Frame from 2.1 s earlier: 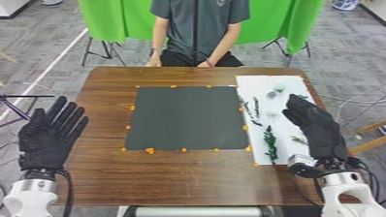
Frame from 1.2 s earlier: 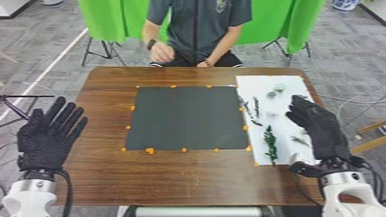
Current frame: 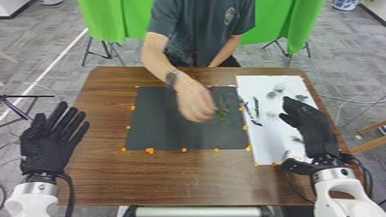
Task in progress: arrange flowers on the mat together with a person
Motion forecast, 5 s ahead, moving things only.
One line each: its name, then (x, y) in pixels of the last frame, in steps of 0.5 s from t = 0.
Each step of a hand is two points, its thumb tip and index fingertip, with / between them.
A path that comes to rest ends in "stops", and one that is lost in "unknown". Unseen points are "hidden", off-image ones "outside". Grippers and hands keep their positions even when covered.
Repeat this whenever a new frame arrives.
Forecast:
leafy green sprig: (223, 107) (162, 129) (151, 131) stops
right robot hand: (280, 116)/(285, 98) (277, 115)/(281, 96) (275, 113)/(279, 94) (275, 113)/(280, 93) (271, 116)/(281, 94) (277, 107)/(285, 92) (306, 96)/(311, 82) (335, 85)/(338, 72) (355, 82)/(360, 67) (344, 105)/(359, 89) (333, 122)/(348, 112)
human hand on the left: (215, 109)/(213, 115) (160, 124)/(156, 129) (147, 94)/(141, 102) (149, 53)/(144, 61) (154, 64)/(149, 69) stops

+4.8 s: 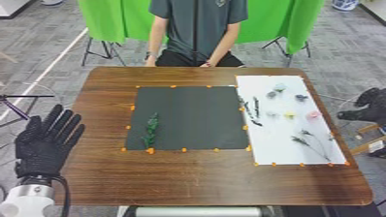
thin branching stem with buds: (314, 143) (314, 143) (314, 143) (312, 145) (312, 143) (312, 144) (310, 144) (295, 134) (272, 117) (249, 101) (198, 118)
left robot hand: (36, 118)/(59, 106) (36, 119)/(59, 107) (36, 119)/(59, 107) (37, 118)/(60, 107) (41, 118)/(64, 107) (43, 118)/(66, 107) (43, 119)/(66, 108) (45, 119)/(68, 108) (48, 118)/(71, 108) (51, 118)/(74, 108) (56, 121)/(77, 112)
right robot hand: (338, 115)/(356, 104) (324, 132)/(337, 123) (313, 145)/(325, 138) (314, 147)/(321, 138) (317, 143)/(323, 136) (316, 142)/(332, 134) (313, 145)/(322, 139) (298, 137)/(305, 132) (276, 120)/(283, 116) (255, 104)/(261, 99) (206, 122)/(212, 115)

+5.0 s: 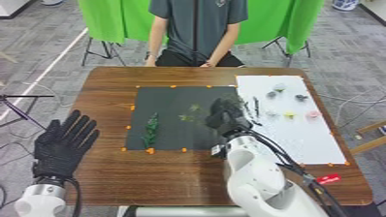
thin branching stem with buds: (198, 118) (185, 136) (182, 134) (180, 132) stops
left robot hand: (56, 121)/(77, 112) (62, 120)/(83, 112) (67, 119)/(87, 111) (70, 117)/(90, 110) (68, 117)/(89, 109) (63, 117)/(84, 109) (55, 120)/(76, 111) (48, 120)/(70, 110) (46, 122)/(67, 112) (48, 123)/(69, 113) (50, 117)/(71, 108)
right robot hand: (206, 122)/(212, 115) (193, 134)/(194, 126) (186, 135)/(188, 127) (179, 136)/(184, 127) (176, 136)/(184, 125) (184, 129)/(194, 118) (231, 118)/(229, 103) (279, 121)/(278, 103) (290, 110)/(296, 92) (286, 106)/(293, 87) (300, 113)/(306, 95)
human hand on the left: (154, 64)/(150, 69) (154, 64)/(150, 69) (154, 64)/(150, 69) (154, 64)/(150, 69) (154, 64)/(150, 69) (154, 64)/(150, 69) (154, 64)/(150, 69) (154, 64)/(150, 69) (163, 51)/(160, 58) (219, 66)/(223, 69) (243, 91)/(245, 95)

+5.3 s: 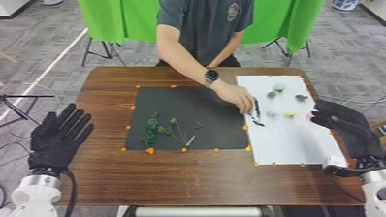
dark forked sprig: (253, 112) (246, 113) (223, 125) (217, 130) stops
left robot hand: (51, 113)/(72, 104) (51, 112)/(71, 104) (51, 114)/(71, 105) (50, 115)/(71, 106) (50, 115)/(71, 107) (50, 116)/(71, 107) (51, 117)/(72, 108) (52, 117)/(72, 108) (52, 118)/(73, 109) (52, 120)/(72, 112) (52, 121)/(72, 113)
right robot hand: (311, 119)/(316, 102) (288, 119)/(295, 99) (283, 113)/(285, 94) (287, 110)/(287, 91) (284, 113)/(283, 93) (274, 119)/(276, 98) (267, 123)/(270, 105) (268, 124)/(270, 111) (265, 122)/(265, 112) (241, 104)/(241, 95) (171, 102)/(168, 92)
human hand on the left: (252, 106)/(250, 113) (242, 102)/(241, 109) (220, 118)/(217, 125) (214, 124)/(210, 131) (198, 94)/(194, 100) (170, 53)/(165, 59) (163, 65)/(156, 69) stops

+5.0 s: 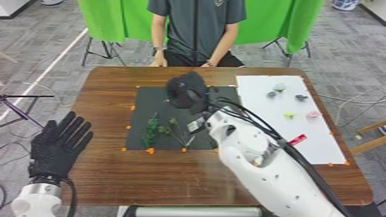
left robot hand: (52, 121)/(72, 113) (56, 118)/(75, 108) (59, 114)/(74, 103) (59, 112)/(73, 101) (60, 112)/(74, 101) (55, 115)/(73, 105) (51, 119)/(70, 110) (47, 123)/(67, 114) (45, 124)/(66, 114) stops
right robot hand: (171, 102)/(168, 92) (138, 113)/(136, 104) (125, 121)/(119, 110) (127, 125)/(121, 114) (131, 127)/(127, 115) (134, 122)/(134, 104) (182, 104)/(180, 84) (237, 89)/(234, 70) (275, 101)/(280, 81) (306, 111)/(315, 91) (325, 117)/(334, 101)
human hand on the left: (165, 65)/(159, 69) (165, 65)/(159, 69) (165, 65)/(159, 69) (165, 65)/(159, 69) (165, 65)/(159, 69) (165, 65)/(159, 69) (165, 65)/(159, 69) (165, 65)/(159, 69) (166, 65)/(160, 69) (181, 66)/(177, 68) (216, 69)/(217, 67)

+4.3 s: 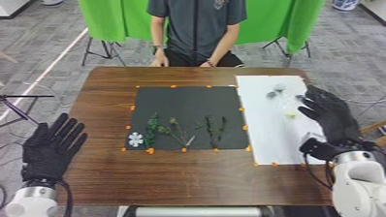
yellow flower: (289, 115) (289, 115) (289, 115) (289, 115) hidden hidden (155, 107) stops
right robot hand: (299, 108)/(308, 87) (318, 114)/(326, 97) (337, 120)/(345, 107) (297, 116)/(308, 96) (304, 116)/(317, 96) (279, 113)/(289, 92) (253, 109)/(261, 87) (273, 110)/(281, 87) (292, 111)/(301, 87) (304, 116)/(312, 95) (305, 123)/(310, 109)
human hand on the left: (167, 65)/(160, 69) (202, 68)/(201, 67) (236, 71)/(242, 66) (262, 84)/(266, 81) (288, 116)/(296, 121) (221, 109)/(223, 115) (154, 103)/(151, 109) (159, 88)/(155, 94) (164, 74)/(158, 78) (166, 65)/(160, 69) (166, 65)/(160, 69)

